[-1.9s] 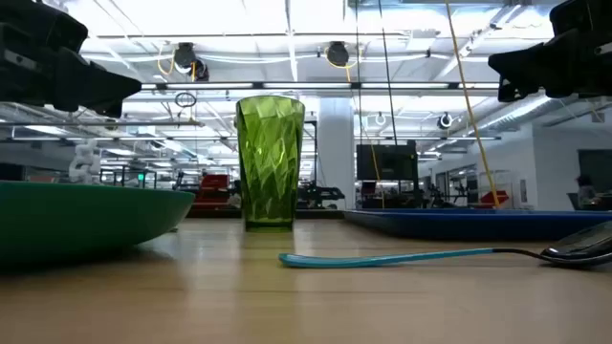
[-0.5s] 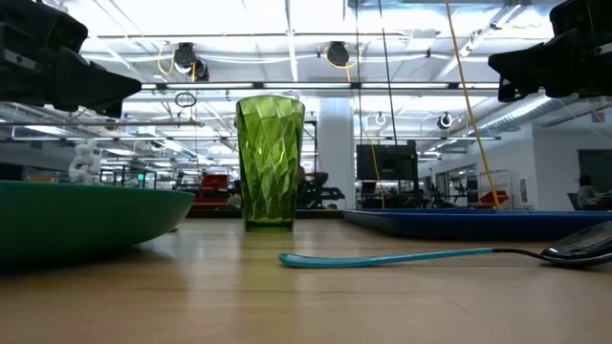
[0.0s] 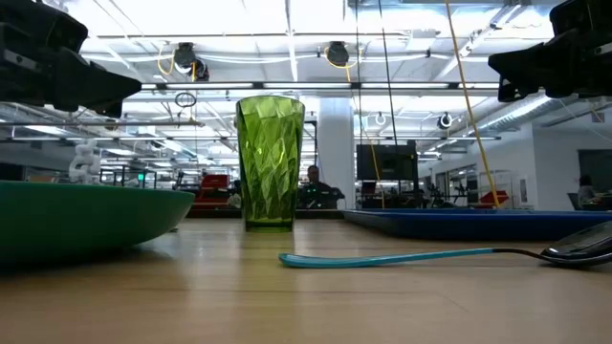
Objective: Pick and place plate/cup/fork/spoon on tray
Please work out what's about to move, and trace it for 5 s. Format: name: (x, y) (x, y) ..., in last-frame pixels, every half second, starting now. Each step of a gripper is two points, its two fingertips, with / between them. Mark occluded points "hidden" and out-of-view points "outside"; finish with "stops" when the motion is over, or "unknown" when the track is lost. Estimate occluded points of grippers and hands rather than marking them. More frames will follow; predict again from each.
left gripper: (142, 85)/(121, 114) (142, 85)/(121, 114) (140, 80)/(120, 110) (132, 40)/(116, 79) (124, 0)/(112, 48) outside outside outside (242, 3)/(239, 0) (264, 29)/(257, 3) (279, 62)/(270, 33)
right gripper: (489, 61)/(500, 99) (489, 61)/(500, 99) (489, 61)/(500, 99) (489, 61)/(500, 99) (489, 61)/(500, 99) (489, 61)/(505, 114) (489, 60)/(509, 126) (491, 24)/(511, 81) (462, 0)/(488, 30) (424, 9)/(461, 33) (421, 6)/(458, 40)

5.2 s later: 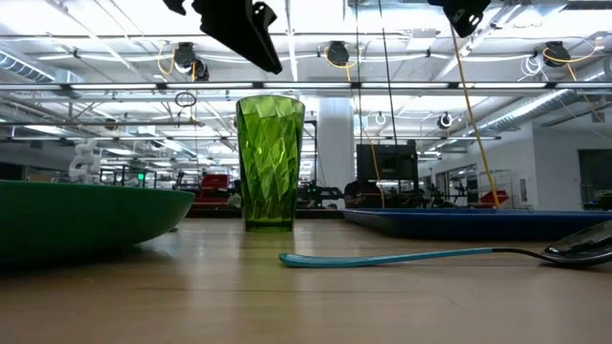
green faceted cup: (271, 161) (271, 161) (271, 161) (275, 138) (303, 93) (329, 55) (349, 54) (375, 94) (378, 115) (365, 140) (356, 163)
left gripper: (278, 73)/(271, 52) (257, 99)/(263, 96) (248, 115)/(258, 113) (264, 95)/(269, 91) (290, 55)/(294, 51) (313, 21)/(317, 18) (335, 26)/(339, 22) (365, 71)/(369, 67) (370, 91)/(374, 88) (358, 115)/(362, 112) (348, 137)/(352, 134)
right gripper: (427, 1)/(462, 37) (443, 0)/(474, 20) (443, 0)/(472, 14) (445, 0)/(473, 17) (450, 0)/(477, 23) (455, 2)/(480, 31) (459, 9)/(480, 41) (459, 9)/(480, 40) (459, 9)/(480, 41) (461, 12)/(483, 44) (464, 16)/(487, 48)

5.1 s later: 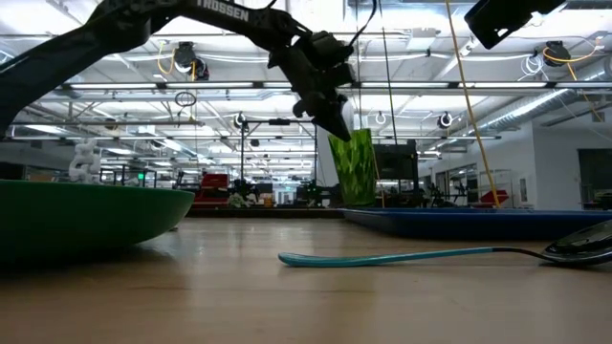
green faceted cup: (354, 167) (357, 173) (359, 173) (363, 175) stops
left gripper: (346, 141)/(350, 139) (348, 144)/(352, 141) (350, 143)/(355, 140) (354, 144)/(359, 140) (353, 144)/(359, 140) (348, 109)/(354, 103) (341, 66)/(348, 58) outside outside outside outside
right gripper: (465, 17)/(488, 49) (465, 17)/(488, 49) (465, 17)/(488, 49) (465, 17)/(488, 49) (465, 18)/(488, 49) (466, 19)/(489, 50) (466, 19)/(489, 51) (465, 21)/(489, 53) (456, 7)/(480, 44) (447, 9)/(470, 46) (437, 16)/(462, 56)

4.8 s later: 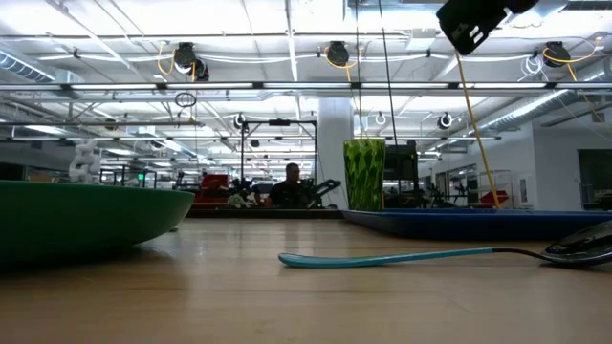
green plate: (53, 223) (53, 223) (53, 223) (62, 208) (87, 174) (177, 63) (297, 71) (336, 98) (346, 110) (363, 121) (386, 136)
left gripper: outside outside outside outside outside (46, 23)/(55, 10) (203, 55)/(210, 44) (268, 86)/(273, 77) (282, 98)/(287, 89) (279, 102)/(284, 94) (269, 104)/(277, 97)
right gripper: (437, 14)/(463, 54) (436, 18)/(461, 58) (441, 21)/(464, 56) (441, 20)/(465, 55) (441, 20)/(466, 55) (439, 24)/(463, 58) (444, 10)/(465, 48) (440, 74)/(462, 88) (431, 111)/(444, 119) (434, 126)/(441, 133) (446, 131)/(451, 139)

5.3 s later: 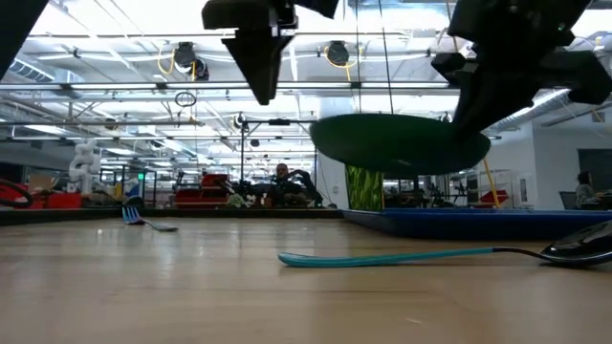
green plate: (400, 144) (444, 168) (462, 184) (462, 194) (454, 195) (452, 196) (451, 203) stops
left gripper: (263, 105)/(273, 98) (256, 107)/(265, 100) (233, 141)/(240, 136) (232, 165)/(238, 162) (240, 168)/(246, 166) (239, 167)/(245, 165) (220, 159)/(230, 151) (188, 148)/(202, 136) (156, 154)/(173, 144) (133, 176)/(153, 170) (132, 212)/(153, 208)
right gripper: (452, 135)/(457, 142) (488, 148)/(492, 156) (495, 167)/(500, 174) (486, 180)/(492, 186) (475, 180)/(480, 187) (472, 181)/(477, 189) (465, 182)/(474, 189) (458, 157)/(470, 161) (462, 128)/(477, 129) (469, 112)/(487, 111) (469, 112)/(487, 111)

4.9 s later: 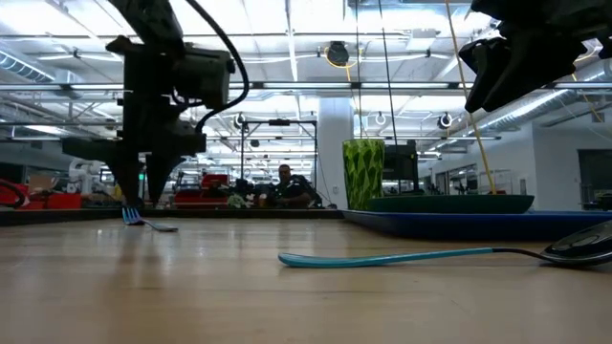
metal fork with blue handle: (145, 221) (147, 221) (159, 217) (185, 199) (262, 127) (326, 85) (396, 101) (446, 132) (448, 155) (461, 172) (465, 177)
left gripper: (133, 208)/(154, 204) (129, 226)/(149, 225) (152, 220)/(165, 219) (185, 201)/(192, 200) (258, 132)/(262, 129) (324, 89)/(328, 85) (393, 105)/(399, 100) (441, 140)/(446, 136) (442, 168)/(448, 164) (447, 191)/(453, 187) (450, 195)/(457, 190)
right gripper: (469, 112)/(487, 111) (469, 112)/(487, 111) (467, 111)/(486, 110) (466, 107)/(484, 106) (467, 71)/(480, 71) (471, 32)/(475, 34) outside outside outside outside outside

